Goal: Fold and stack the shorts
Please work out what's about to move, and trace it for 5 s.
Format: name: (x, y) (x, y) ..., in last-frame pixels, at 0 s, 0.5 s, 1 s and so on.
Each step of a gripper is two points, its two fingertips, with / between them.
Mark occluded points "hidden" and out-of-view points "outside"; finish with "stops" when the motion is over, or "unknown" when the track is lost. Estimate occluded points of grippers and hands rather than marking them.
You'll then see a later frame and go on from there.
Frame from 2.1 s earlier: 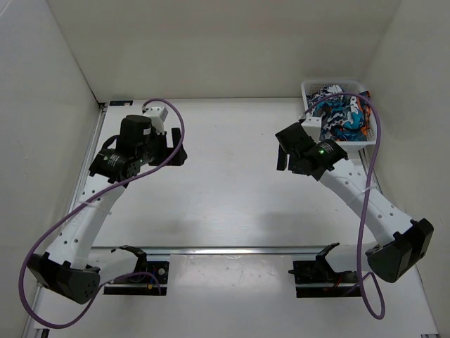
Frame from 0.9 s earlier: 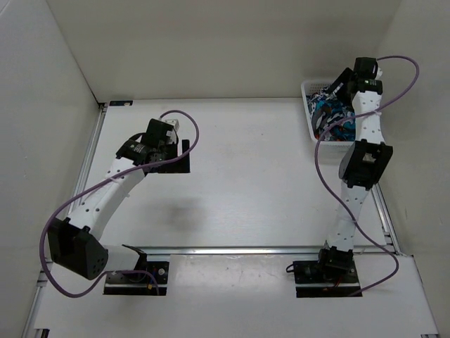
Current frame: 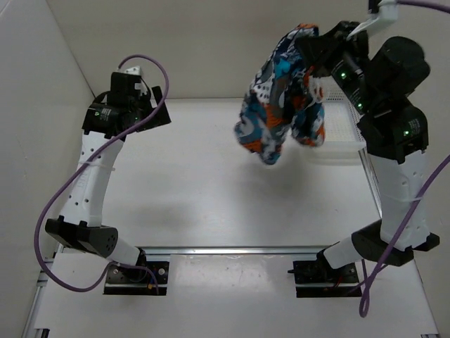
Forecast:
colorful patterned shorts: (281, 100) (217, 183) (217, 183) (219, 182) (233, 157) (259, 114) (262, 165) (264, 176) (264, 176) (246, 140) (223, 121)
robot's left gripper: (142, 125)/(167, 118) (145, 153)/(168, 144) (165, 221)/(184, 208) (174, 210)/(174, 210) (159, 142)/(159, 142) (148, 136)/(148, 136) (182, 170)/(187, 167) (206, 178)/(226, 174) (214, 176)/(214, 176) (183, 96)/(183, 96) (155, 168)/(174, 158)
robot's right gripper: (296, 40)/(296, 40) (269, 138)/(288, 140) (271, 180)/(285, 184) (251, 165)/(265, 169) (256, 114)/(256, 114) (280, 125)/(280, 125) (292, 184)/(312, 191) (295, 198)/(315, 209) (282, 221)/(287, 223) (300, 94)/(300, 94) (279, 186)/(301, 188)

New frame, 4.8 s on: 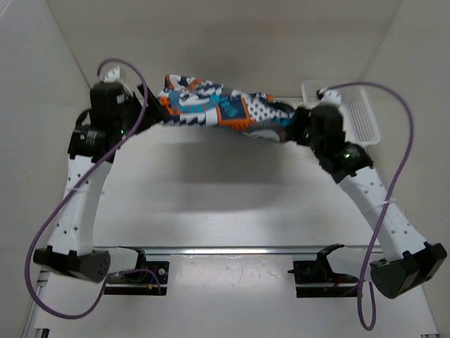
colorful patterned shorts: (221, 108) (225, 142) (226, 151) (227, 151) (226, 151) (226, 151) (225, 150) (223, 150) (222, 144) (223, 133) (221, 169)
robot's left gripper: (147, 121)/(167, 110) (164, 164)/(164, 164) (167, 182)/(182, 175) (179, 187)/(180, 187) (171, 176)/(190, 169) (182, 174)/(182, 174) (177, 165)/(177, 165) (174, 168)/(174, 168) (171, 149)/(171, 149) (158, 142)/(158, 142) (159, 195)/(159, 195)
robot's right gripper: (288, 128)/(303, 131) (295, 185)/(296, 186) (290, 185)/(290, 185) (287, 187)/(287, 187) (288, 187)/(288, 187) (288, 188)/(288, 188) (285, 179)/(290, 182) (273, 163)/(285, 173) (276, 144)/(276, 144) (287, 142)/(287, 142) (292, 195)/(305, 203)

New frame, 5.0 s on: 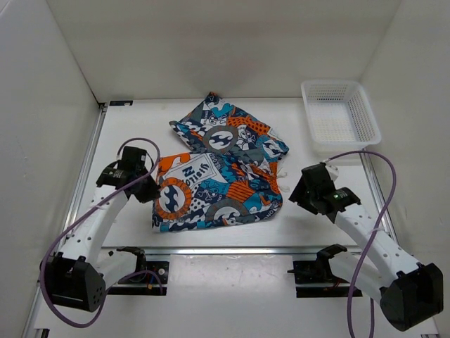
colorful patterned shorts: (221, 169) (221, 169) (221, 169) (220, 166) (219, 165) (219, 165) (219, 165) (219, 165) (221, 165) (220, 163) (221, 151)
robot's left gripper: (159, 195)/(159, 195) (159, 221)/(171, 209) (165, 212)/(165, 212) (158, 210)/(171, 199) (164, 218)/(170, 213) (161, 219)/(172, 210) (162, 218)/(167, 215) (164, 217)/(164, 217) (171, 205)/(175, 203) (164, 199)/(177, 191) (177, 160)/(189, 154)
robot's right gripper: (292, 197)/(304, 204) (282, 200)/(298, 212) (275, 208)/(275, 208) (274, 187)/(274, 187) (275, 192)/(275, 192) (276, 195)/(276, 195) (276, 195)/(276, 195) (276, 195)/(276, 195) (277, 195)/(277, 195) (278, 195)/(278, 195) (271, 172)/(271, 172)

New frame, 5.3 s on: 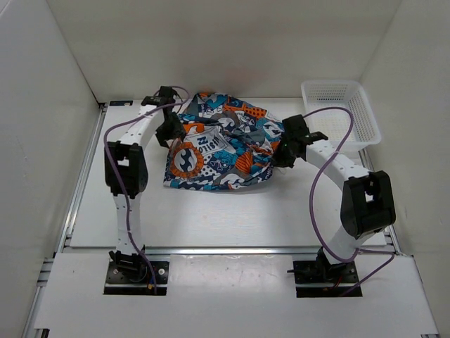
colorful patterned shorts: (221, 144) (221, 145) (221, 145) (221, 145) (222, 145) (223, 145) (223, 145) (222, 146) (222, 146) (222, 146) (217, 128)
robot's left gripper: (169, 147)/(181, 141) (163, 178)/(174, 173) (172, 177)/(172, 177) (170, 172)/(170, 172) (167, 178)/(181, 173) (173, 181)/(174, 181) (170, 181)/(173, 180) (171, 179)/(171, 179) (163, 185)/(175, 180) (169, 182)/(169, 182) (162, 144)/(162, 144)
robot's right gripper: (272, 164)/(272, 164) (273, 170)/(273, 170) (273, 171)/(273, 171) (273, 172)/(273, 172) (272, 173)/(272, 173) (272, 175)/(272, 175) (272, 175)/(272, 175) (272, 176)/(272, 176) (272, 176)/(272, 176) (272, 176)/(272, 176) (273, 151)/(273, 151)

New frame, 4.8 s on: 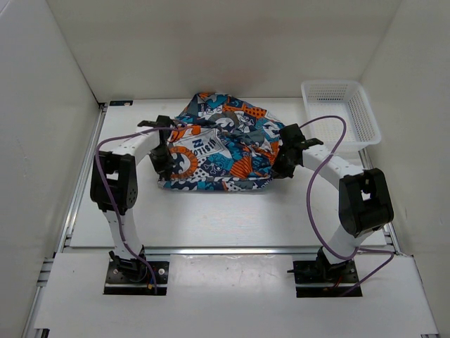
colorful patterned shorts: (221, 145) (211, 107) (226, 153) (226, 158) (226, 159) (230, 157) (231, 149) (237, 127) (232, 167) (232, 191) (222, 168)
robot's left gripper: (167, 179)/(167, 179) (150, 85)/(150, 85) (150, 193)/(162, 184) (152, 209)/(166, 196) (171, 222)/(187, 212) (180, 211)/(180, 211) (180, 194)/(180, 194) (155, 111)/(155, 111) (117, 121)/(117, 121) (132, 116)/(132, 116) (164, 94)/(164, 94)
robot's right gripper: (273, 176)/(273, 176) (277, 81)/(277, 81) (285, 188)/(298, 193) (295, 188)/(299, 190) (285, 196)/(298, 207) (281, 192)/(289, 202) (280, 191)/(280, 191) (311, 111)/(311, 111) (349, 121)/(349, 121) (335, 132)/(335, 132) (285, 125)/(285, 125)

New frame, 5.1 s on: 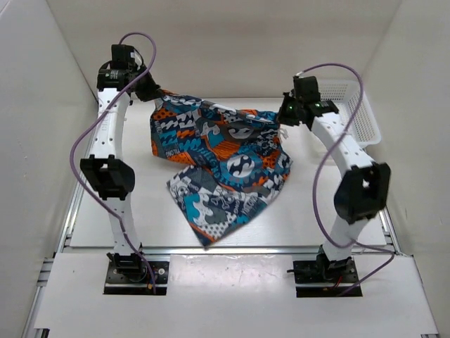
colorful patterned shorts: (219, 162) (216, 153) (222, 161) (225, 165) (225, 166) (222, 165) (217, 176) (217, 177) (216, 177) (217, 178) (229, 179)
robot's left gripper: (162, 94)/(162, 94) (159, 113)/(159, 113) (182, 171)/(182, 171) (181, 203)/(203, 196) (188, 222)/(209, 216) (181, 206)/(181, 206) (166, 201)/(166, 201) (158, 179)/(170, 171) (157, 174)/(170, 167) (162, 177)/(171, 171) (180, 187)/(189, 181)
robot's right gripper: (277, 120)/(277, 120) (272, 115)/(272, 115) (285, 139)/(285, 139) (281, 145)/(298, 151) (272, 152)/(289, 159) (277, 162)/(277, 162) (271, 196)/(287, 202) (278, 184)/(299, 192) (272, 182)/(287, 187) (277, 182)/(278, 182) (289, 167)/(290, 167)

